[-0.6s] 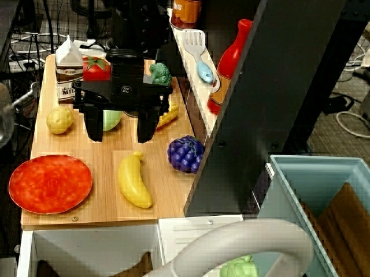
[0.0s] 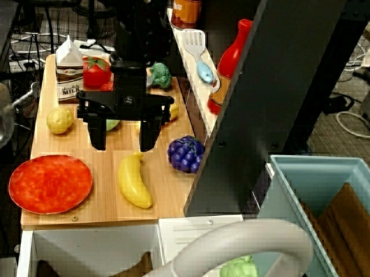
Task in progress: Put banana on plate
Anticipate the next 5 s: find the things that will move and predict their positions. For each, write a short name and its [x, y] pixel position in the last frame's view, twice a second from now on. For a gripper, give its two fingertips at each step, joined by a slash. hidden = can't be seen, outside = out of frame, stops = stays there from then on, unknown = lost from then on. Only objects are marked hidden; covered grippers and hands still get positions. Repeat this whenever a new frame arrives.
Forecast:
yellow banana: [134, 181] [134, 181] [134, 181] [134, 181] [134, 181] [134, 181] [134, 181] [134, 181] [134, 181] [135, 170] [136, 158]
black robot gripper: [100, 149]/[146, 150] [107, 155]/[151, 155] [114, 160]/[156, 159] [112, 165]/[153, 163] [111, 169]/[151, 166] [112, 170]/[151, 166] [111, 171]/[150, 167] [112, 176]/[148, 171] [113, 183]/[145, 178] [114, 173]/[145, 168] [114, 162]/[146, 157]

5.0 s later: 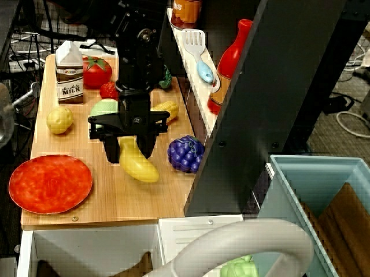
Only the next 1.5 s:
yellow banana: [136, 158] [93, 131] [49, 127] [13, 152]
black robot gripper: [114, 162]/[146, 157] [71, 133]/[105, 131] [30, 130]/[63, 130] [0, 159]/[27, 159]

